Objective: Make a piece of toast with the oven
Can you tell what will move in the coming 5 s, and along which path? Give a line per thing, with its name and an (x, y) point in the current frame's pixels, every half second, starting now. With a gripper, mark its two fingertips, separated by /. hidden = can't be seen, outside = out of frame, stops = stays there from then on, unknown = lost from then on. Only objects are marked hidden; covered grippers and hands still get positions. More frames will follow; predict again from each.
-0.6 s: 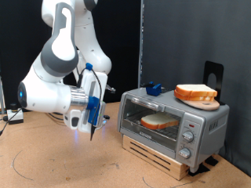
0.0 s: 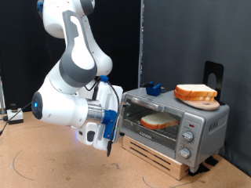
gripper: (123, 133)/(128, 109) (133, 132)/(135, 106) (147, 142)/(149, 117) (152, 140)/(154, 116) (157, 150)/(159, 127) (159, 159)/(162, 136) (165, 164)/(167, 141) (173, 165)/(174, 143) (179, 166)/(181, 143) (183, 162)/(184, 146) (184, 156)/(184, 154)

